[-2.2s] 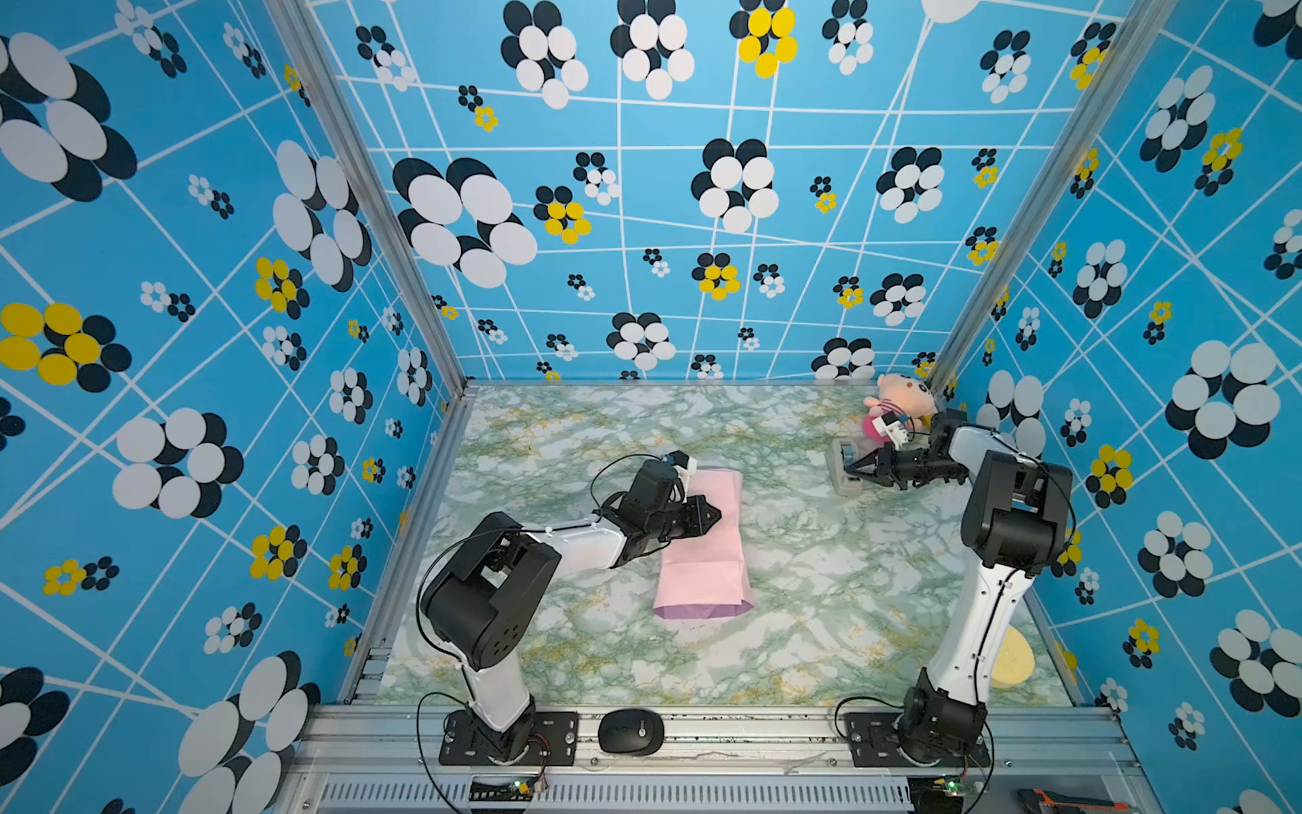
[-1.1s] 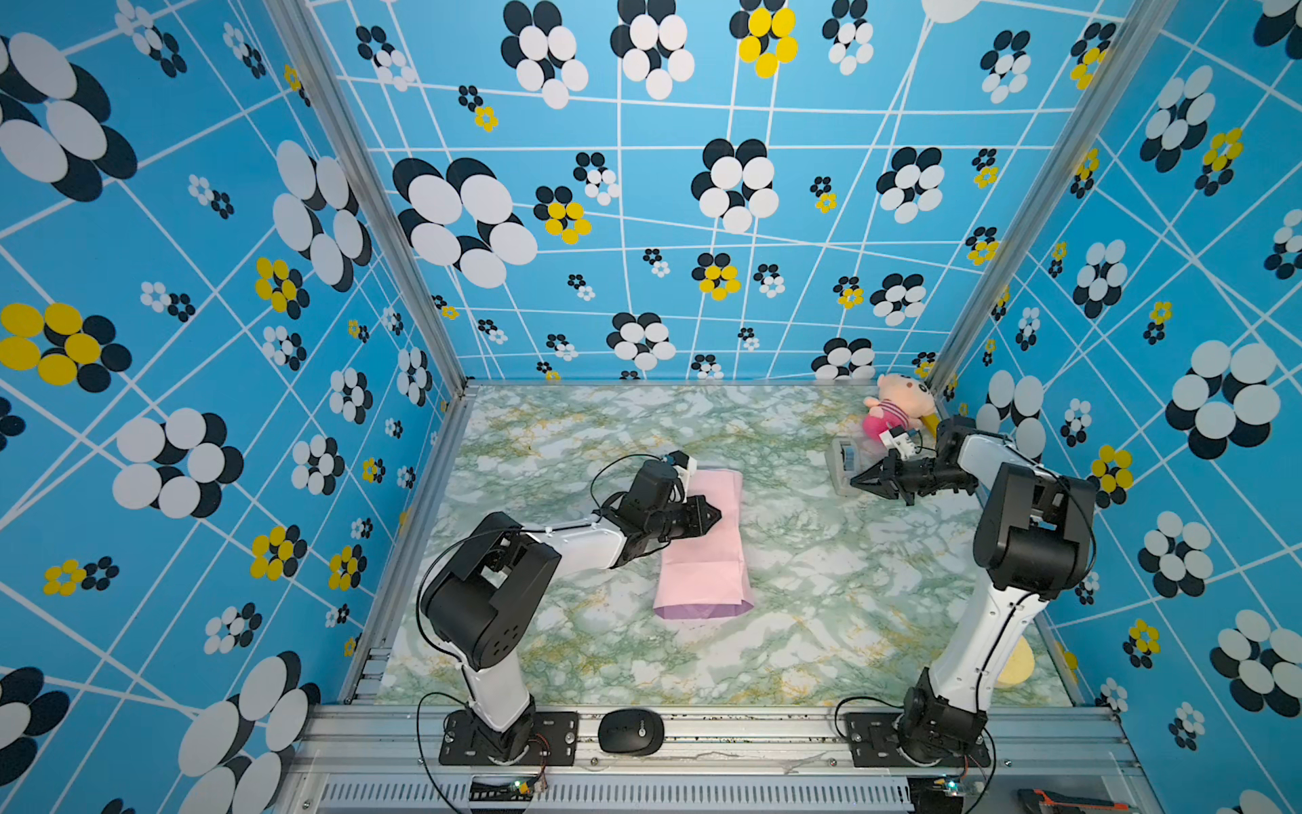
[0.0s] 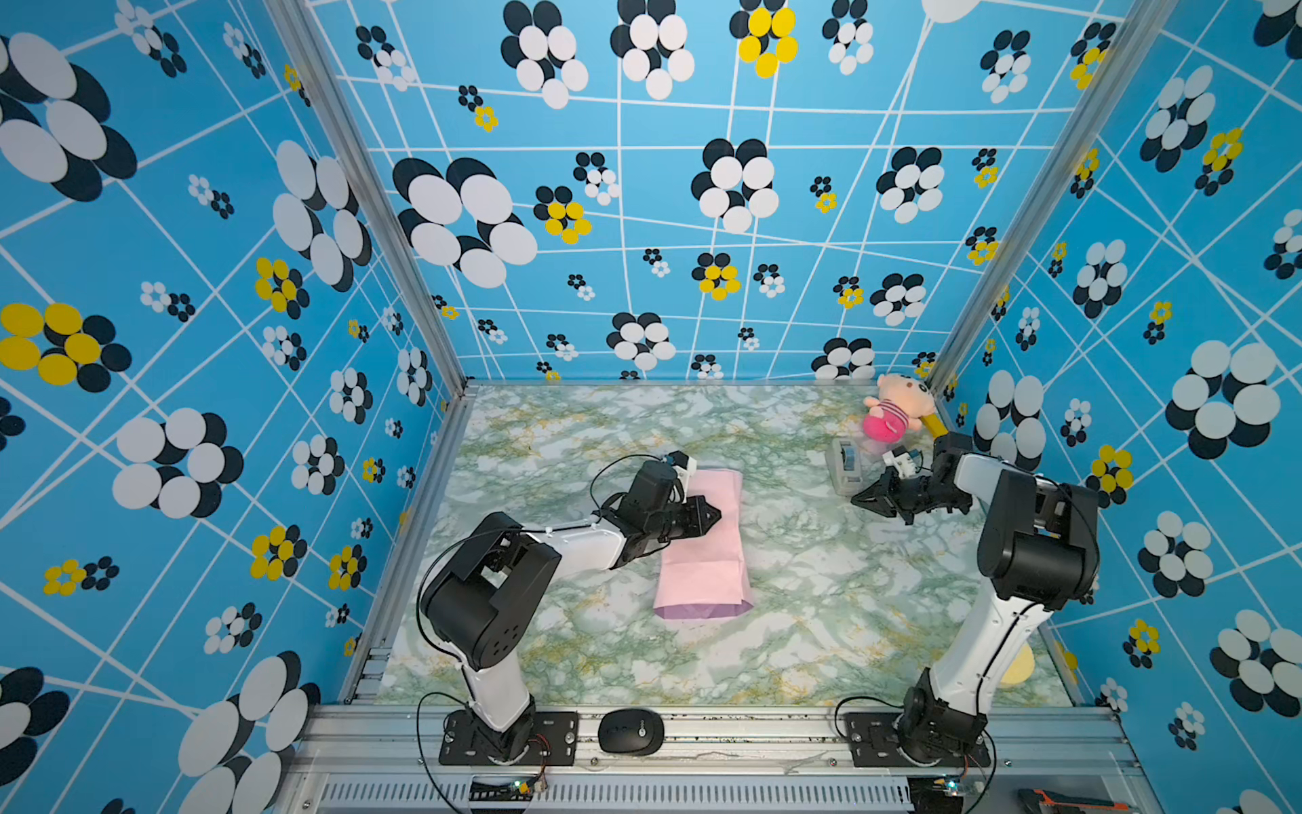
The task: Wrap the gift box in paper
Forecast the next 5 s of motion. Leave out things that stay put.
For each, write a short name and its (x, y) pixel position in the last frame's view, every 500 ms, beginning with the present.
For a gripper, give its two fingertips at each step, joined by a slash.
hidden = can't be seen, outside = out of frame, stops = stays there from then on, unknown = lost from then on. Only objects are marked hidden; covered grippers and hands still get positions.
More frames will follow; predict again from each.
robot's right gripper: (852, 501)/(852, 501) (852, 502)/(852, 502) (860, 514)/(860, 514) (849, 498)/(849, 498) (804, 493)/(804, 493) (765, 502)/(766, 502) (731, 524)/(731, 524) (732, 521)/(732, 522) (732, 524)/(732, 524) stops

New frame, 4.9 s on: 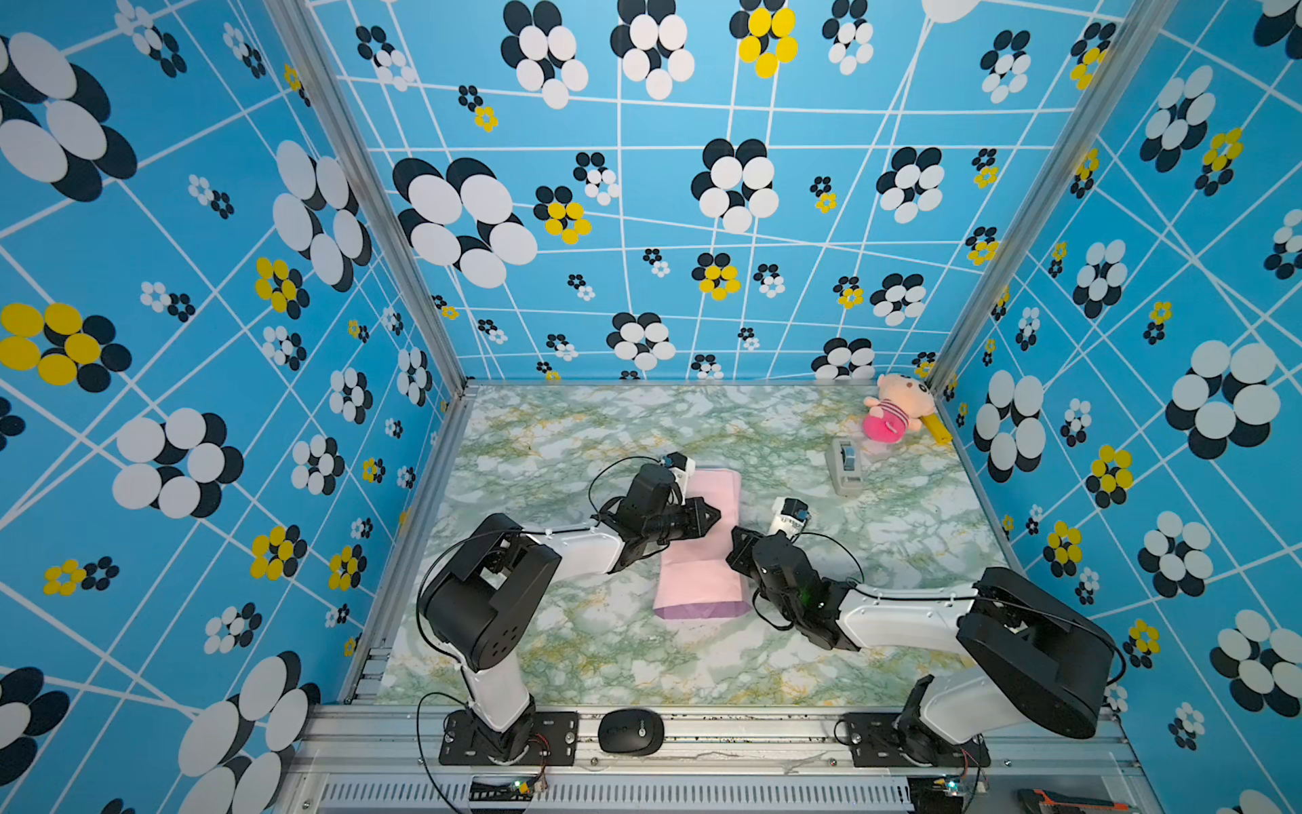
robot's right gripper: (735, 530)/(737, 531) (734, 531)/(743, 536) (744, 526)/(760, 536) (769, 506)/(783, 514) (729, 519)/(746, 517) (727, 529)/(741, 524) (726, 530)/(741, 525) (724, 526)/(739, 523) (720, 524)/(736, 523) (729, 516)/(750, 516) (725, 531)/(741, 532)

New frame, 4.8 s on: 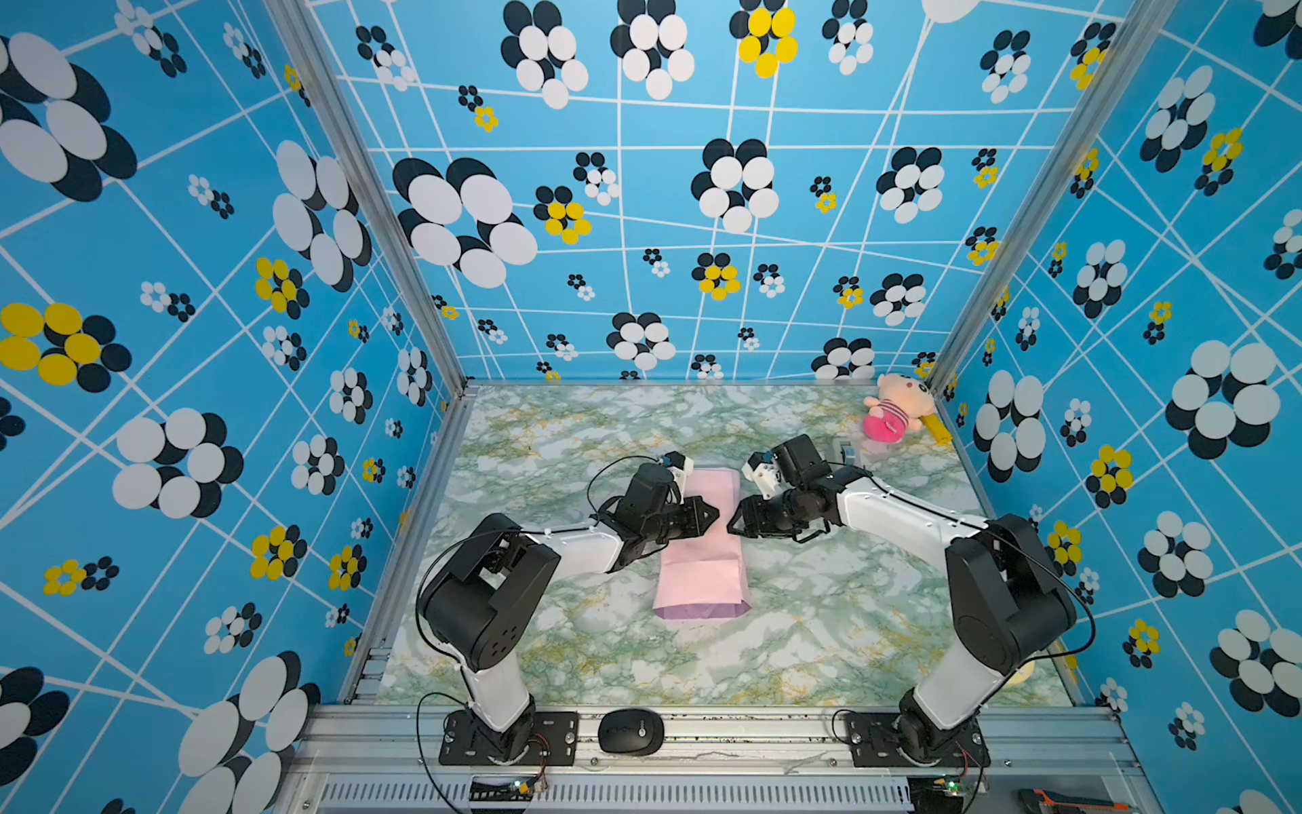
gift box in pink wrapping paper: (702, 541) (702, 541) (701, 541) (701, 540) (704, 531) (707, 521) (706, 521) (705, 518) stops
robot's left gripper: (713, 515)/(717, 515) (713, 515)/(717, 515) (665, 508)/(694, 500) (659, 537)/(687, 527) (670, 523)/(699, 513) (677, 489)/(710, 505) (716, 513)/(735, 550) (705, 509)/(719, 546) (709, 509)/(719, 535) stops
robot's right gripper: (729, 529)/(748, 530) (721, 531)/(738, 532) (738, 505)/(762, 508) (712, 524)/(735, 528) (712, 496)/(734, 503) (749, 496)/(772, 503) (755, 536)/(776, 546) (761, 540)/(782, 551) (752, 539)/(775, 540) (739, 531)/(758, 525) (741, 532)/(748, 530)

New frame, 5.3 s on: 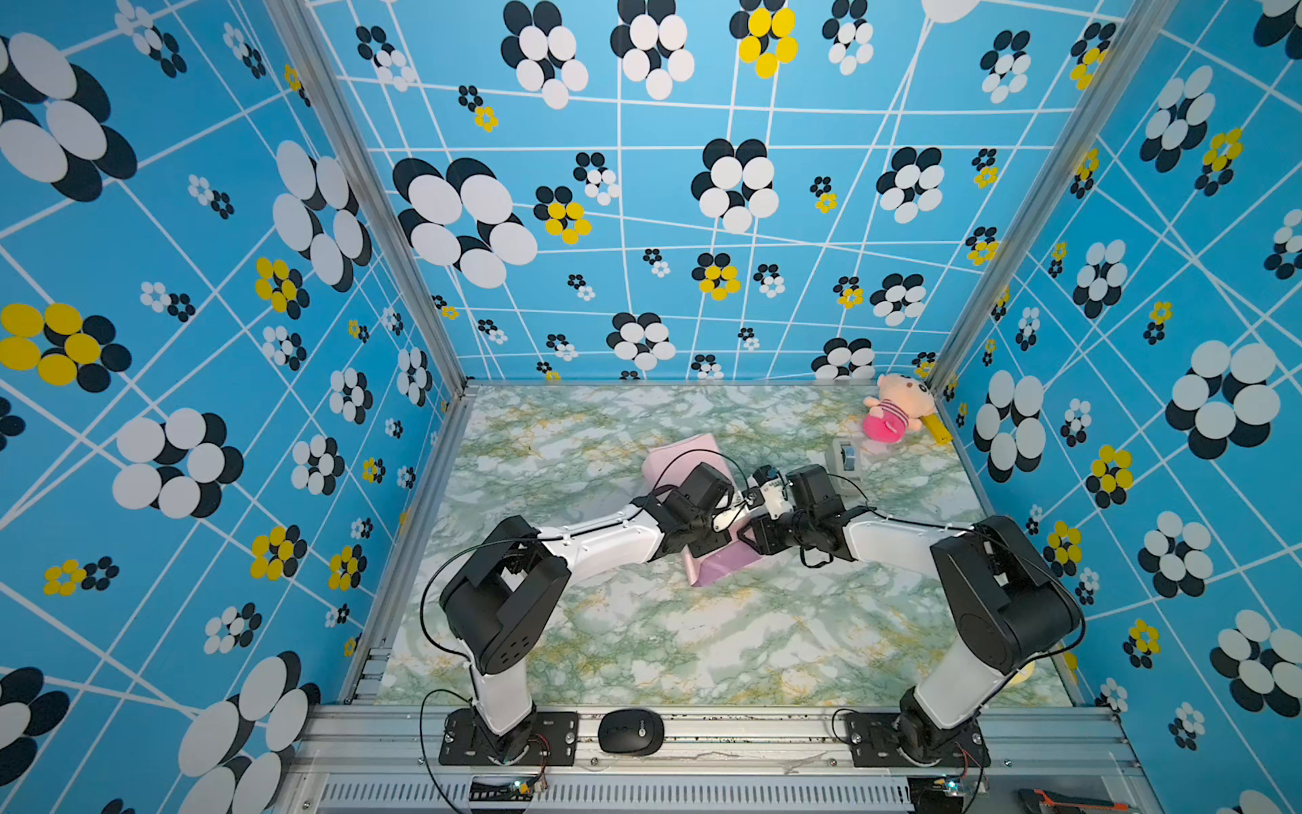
robot's right gripper: (739, 535)/(754, 529) (745, 528)/(751, 525) (749, 523)/(749, 523) (750, 524)/(755, 522) (755, 532)/(759, 531) (748, 533)/(750, 532) (731, 535)/(735, 534) (741, 536)/(753, 538) (769, 519)/(770, 520) (751, 510)/(752, 511) (747, 513)/(747, 513)

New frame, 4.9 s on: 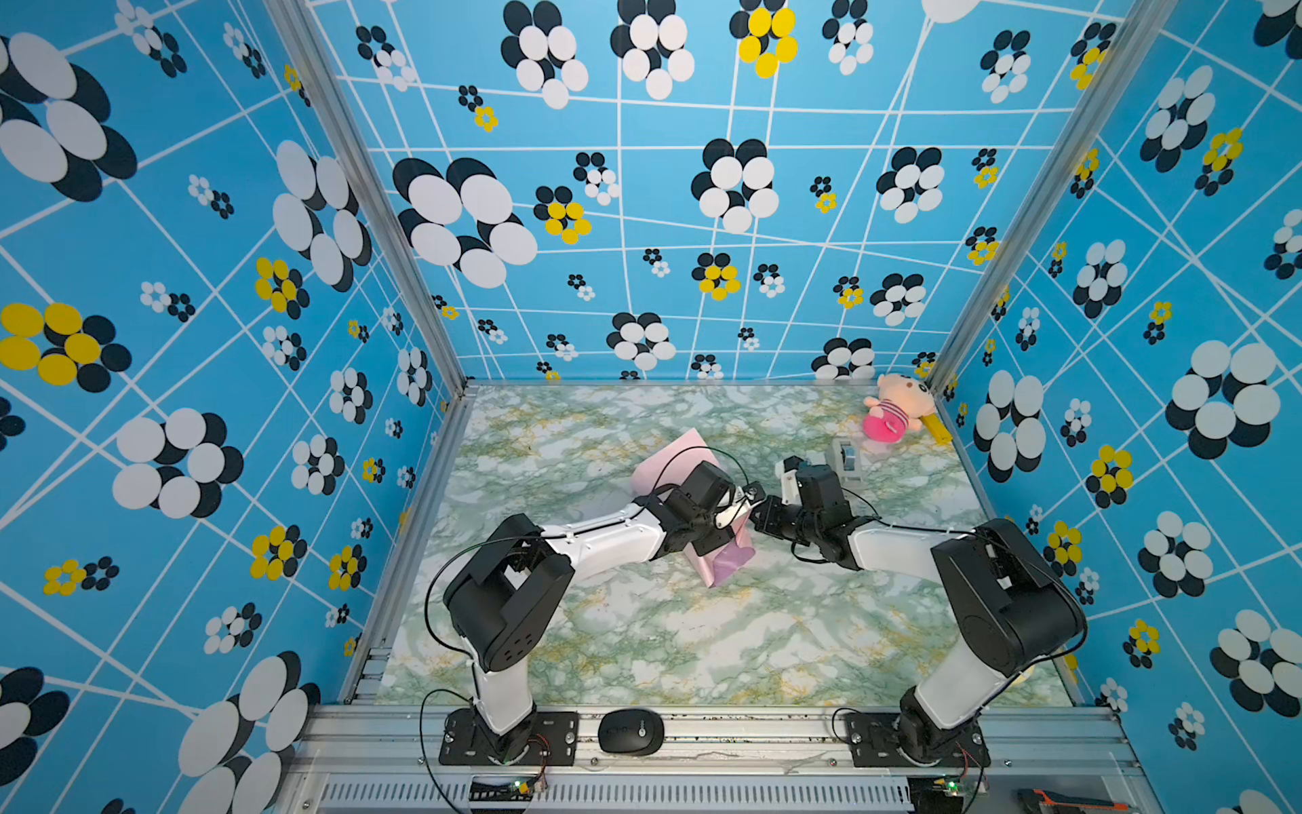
robot's right gripper: (747, 513)/(748, 513) (740, 515)/(740, 515) (739, 536)/(739, 536) (735, 532)/(736, 532) (731, 541)/(731, 541) (736, 554)/(736, 554) (743, 532)/(743, 532) (735, 532)/(735, 532) (729, 540)/(729, 540) (733, 554)/(733, 554) (750, 558)/(750, 559)

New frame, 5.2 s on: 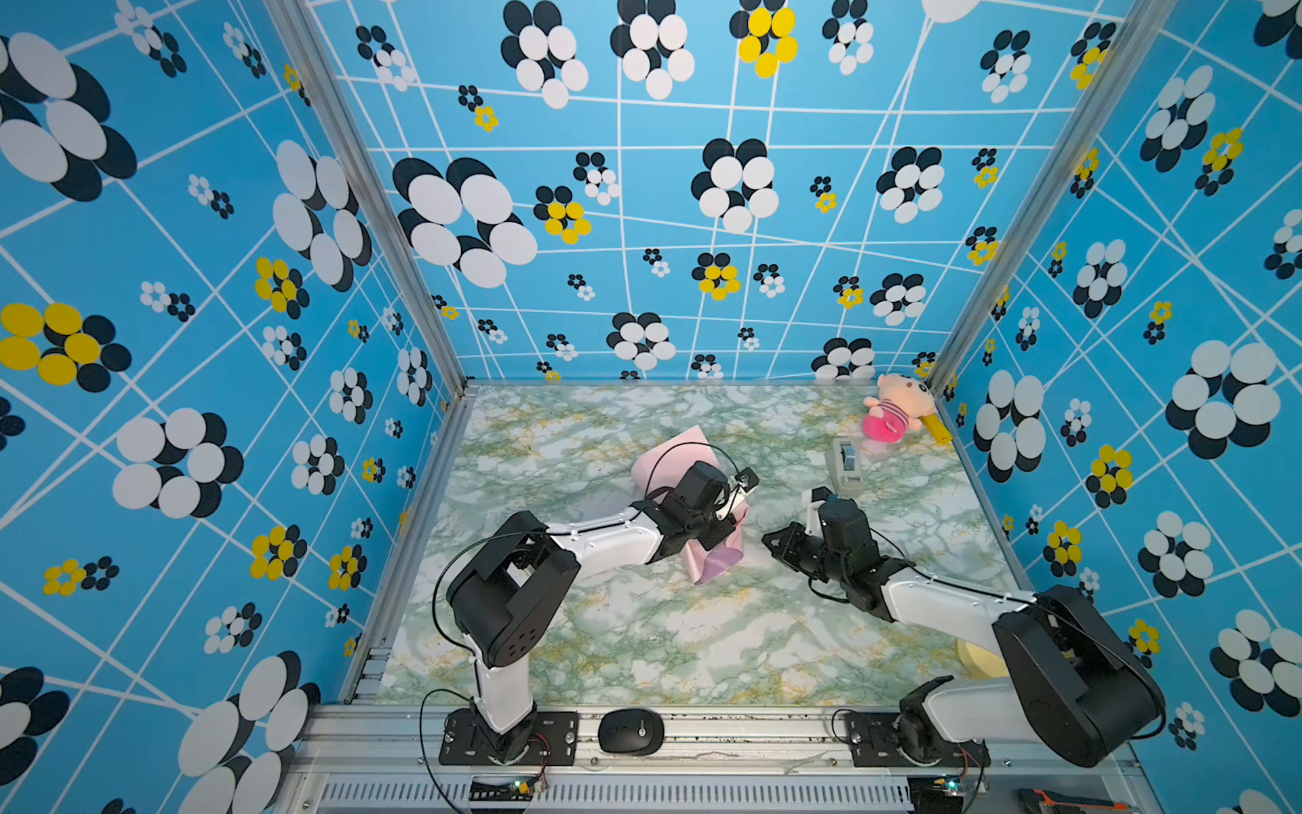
robot's left gripper: (721, 504)/(732, 519) (721, 504)/(732, 519) (721, 504)/(732, 519) (720, 504)/(731, 518) (719, 502)/(730, 517) (719, 502)/(730, 517) (695, 485)/(719, 504) (630, 532)/(660, 526) (659, 507)/(683, 501) (649, 496)/(671, 490) (631, 534)/(652, 527)
robot's right gripper: (763, 539)/(764, 539) (744, 535)/(744, 535) (738, 533)/(738, 533) (729, 532)/(729, 532) (730, 537)/(730, 537) (739, 551)/(739, 551) (751, 514)/(768, 519) (716, 486)/(740, 490) (717, 527)/(737, 531) (739, 508)/(761, 503) (744, 507)/(761, 492)

